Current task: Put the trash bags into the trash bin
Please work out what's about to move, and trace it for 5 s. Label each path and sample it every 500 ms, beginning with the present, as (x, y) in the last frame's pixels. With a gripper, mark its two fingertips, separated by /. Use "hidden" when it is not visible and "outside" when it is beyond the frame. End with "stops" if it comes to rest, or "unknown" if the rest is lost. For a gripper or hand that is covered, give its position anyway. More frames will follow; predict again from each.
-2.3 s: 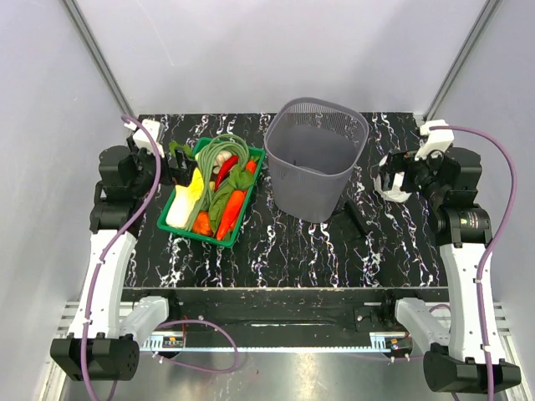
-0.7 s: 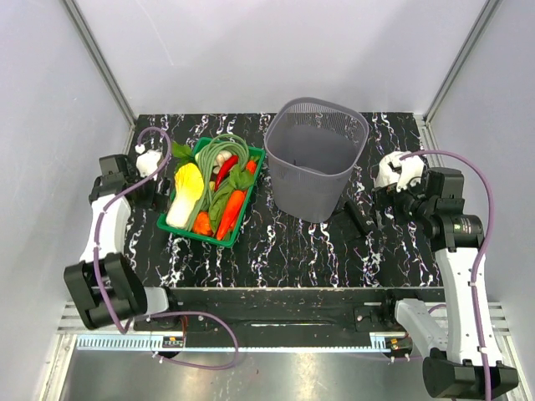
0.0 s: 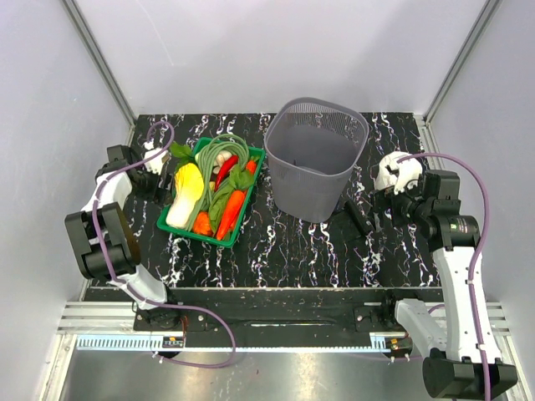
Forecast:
green basket of vegetables: (211, 191) (199, 186) (187, 181) (179, 176) (185, 173) stops
gray plastic trash bin: (315, 157) (315, 157) (315, 157) (315, 157) (315, 157) (315, 157) (315, 157) (315, 157) (315, 157) (317, 149) (319, 141)
left gripper: (160, 203)/(167, 185) (153, 199)/(158, 183) (145, 195)/(149, 180) (139, 190)/(142, 176) (144, 185)/(145, 169) (174, 196)/(181, 181) (206, 214)/(218, 201) (242, 232)/(256, 220) (296, 239)/(304, 225) (292, 233)/(303, 220) (285, 228)/(298, 216)
right gripper: (377, 231)/(373, 209) (376, 231)/(373, 210) (376, 231)/(372, 211) (375, 237)/(374, 217) (373, 238)/(373, 218) (370, 239)/(364, 220) (366, 238)/(357, 218) (363, 234)/(354, 214) (364, 231)/(353, 213) (362, 232)/(350, 214) (360, 233)/(347, 215)

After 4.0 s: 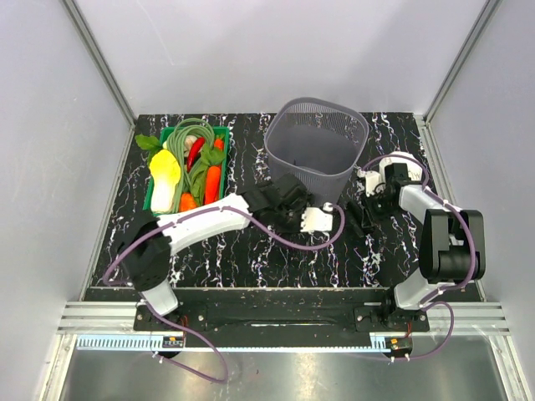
gray plastic trash bin: (315, 157) (317, 149) (320, 140) (321, 134) stops
black trash bag roll: (349, 222) (348, 224) (347, 225) (338, 225) (318, 224) (305, 222) (304, 219) (304, 220) (305, 225) (296, 222) (291, 219)
left gripper: (299, 238)/(308, 224) (292, 233)/(303, 220) (285, 227)/(298, 216) (277, 227)/(292, 217) (270, 234)/(284, 226) (266, 234)/(281, 230) (270, 224)/(287, 223) (275, 219)/(292, 221) (278, 223)/(293, 227) (279, 228)/(287, 231) (284, 228)/(290, 231)
right gripper: (364, 231)/(353, 213) (362, 232)/(350, 214) (359, 233)/(347, 216) (350, 233)/(340, 217) (329, 232)/(325, 217) (316, 229)/(318, 216) (316, 225)/(323, 214) (316, 227)/(322, 217) (320, 234)/(319, 220) (331, 236)/(321, 219) (335, 238)/(322, 218)

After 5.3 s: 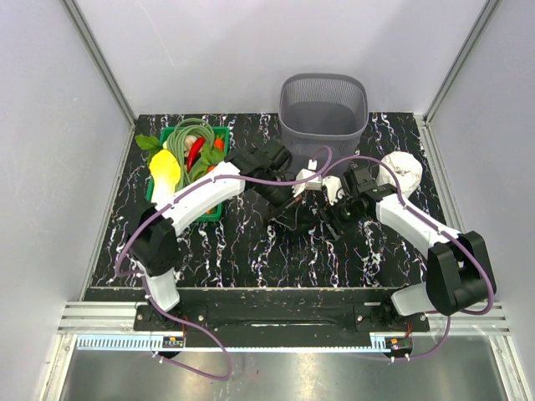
black trash bag roll: (289, 219) (284, 214) (287, 214) (290, 211) (295, 206) (295, 201) (295, 202) (311, 219) (314, 222) stops
left gripper: (289, 228)/(295, 230) (290, 225)/(296, 226) (306, 237)/(313, 237) (323, 228)/(329, 229) (330, 205)/(336, 204) (335, 197)/(341, 194) (344, 207)/(350, 204) (375, 243)/(381, 239) (382, 243)/(389, 239) (381, 246)/(389, 241) (370, 239)/(380, 233)
right gripper: (336, 239)/(323, 219) (338, 240)/(324, 220) (346, 237)/(333, 218) (349, 237)/(337, 218) (354, 236)/(344, 216) (366, 234)/(357, 214) (383, 230)/(376, 211) (412, 214)/(408, 196) (417, 211)/(412, 194) (414, 211)/(409, 192) (411, 211)/(404, 192)

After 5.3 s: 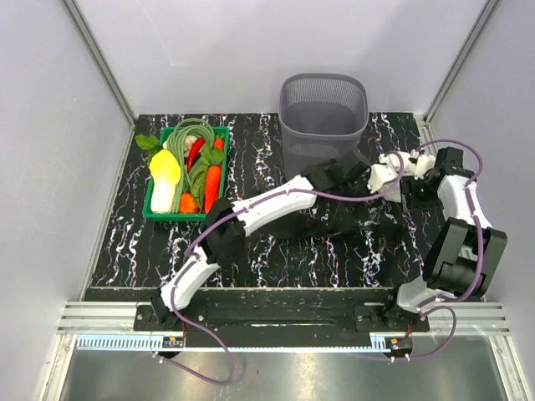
black trash bag roll: (316, 222) (316, 231) (319, 237) (320, 237) (321, 238) (321, 238) (320, 238) (319, 237) stops
left gripper: (358, 221)/(371, 214) (314, 203)/(331, 194) (259, 195)/(277, 183) (251, 204)/(268, 194) (250, 209)/(266, 198) (250, 211)/(266, 201) (250, 210)/(266, 201) (249, 207)/(264, 200) (249, 202)/(259, 200) (248, 200)/(255, 201) (247, 201)/(253, 202)
right gripper: (408, 211)/(404, 191) (389, 208)/(382, 190) (344, 211)/(332, 195) (316, 217)/(302, 204) (315, 224)/(302, 213) (321, 230)/(308, 222) (321, 219)/(308, 212) (308, 216)/(296, 207) (297, 219)/(287, 209) (291, 210)/(282, 199) (287, 198)/(279, 190)

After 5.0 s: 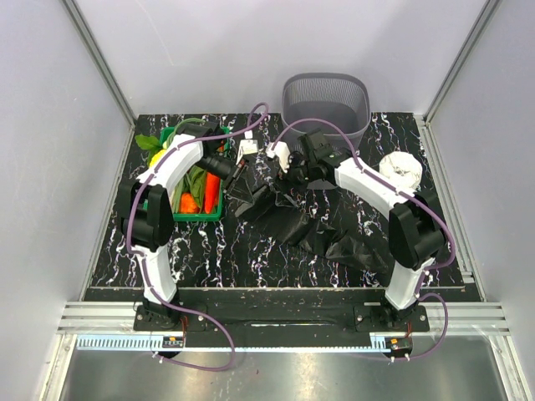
black trash bag roll: (317, 234) (316, 234) (316, 234) (318, 235) (327, 239) (332, 240) (337, 242) (342, 243) (345, 241) stops
left gripper: (247, 201)/(252, 202) (248, 202)/(254, 203) (250, 203)/(256, 204) (252, 201)/(259, 203) (244, 209)/(253, 212) (247, 206)/(258, 205) (250, 203)/(262, 198) (258, 202)/(272, 195) (276, 208)/(289, 201) (285, 212)/(297, 205) (289, 216)/(298, 212)
right gripper: (287, 197)/(279, 189) (289, 203)/(275, 190) (293, 205)/(275, 199) (297, 210)/(280, 201) (301, 223)/(288, 218) (313, 228)/(302, 223) (326, 233)/(316, 228) (339, 236)/(331, 231) (355, 235)/(348, 232) (359, 237)/(352, 234) (363, 238)/(356, 235)

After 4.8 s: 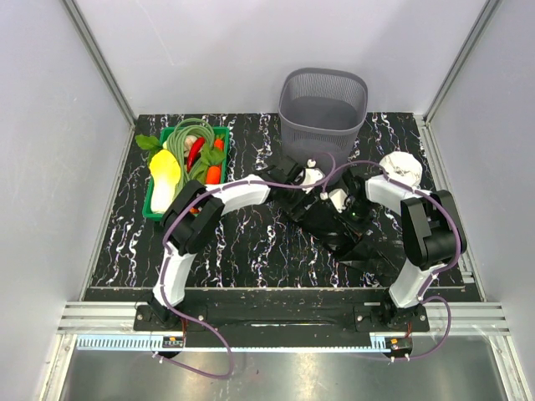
left gripper: (288, 216)/(298, 212) (286, 216)/(295, 212) (275, 216)/(283, 212) (263, 215)/(271, 211) (256, 211)/(267, 204) (245, 207)/(258, 203) (264, 209)/(277, 207) (286, 218)/(299, 215) (289, 224)/(300, 221) (271, 214)/(281, 209) (251, 201)/(263, 194)
right gripper: (361, 238)/(354, 235) (362, 237)/(355, 235) (355, 236)/(348, 235) (349, 235)/(342, 235) (352, 235)/(345, 234) (358, 237)/(351, 235) (361, 239)/(354, 237) stops

